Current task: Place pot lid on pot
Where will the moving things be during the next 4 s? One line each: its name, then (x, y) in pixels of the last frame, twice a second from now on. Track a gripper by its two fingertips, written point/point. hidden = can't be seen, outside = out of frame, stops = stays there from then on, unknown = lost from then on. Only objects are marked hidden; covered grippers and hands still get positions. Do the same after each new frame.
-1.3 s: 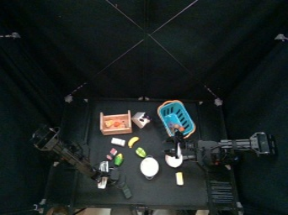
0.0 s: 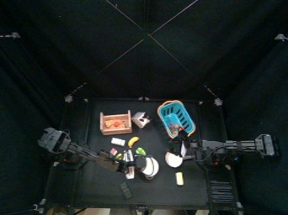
robot's left gripper: (139, 160)/(140, 169) (149, 160)/(150, 168) (151, 162)/(152, 170) stops

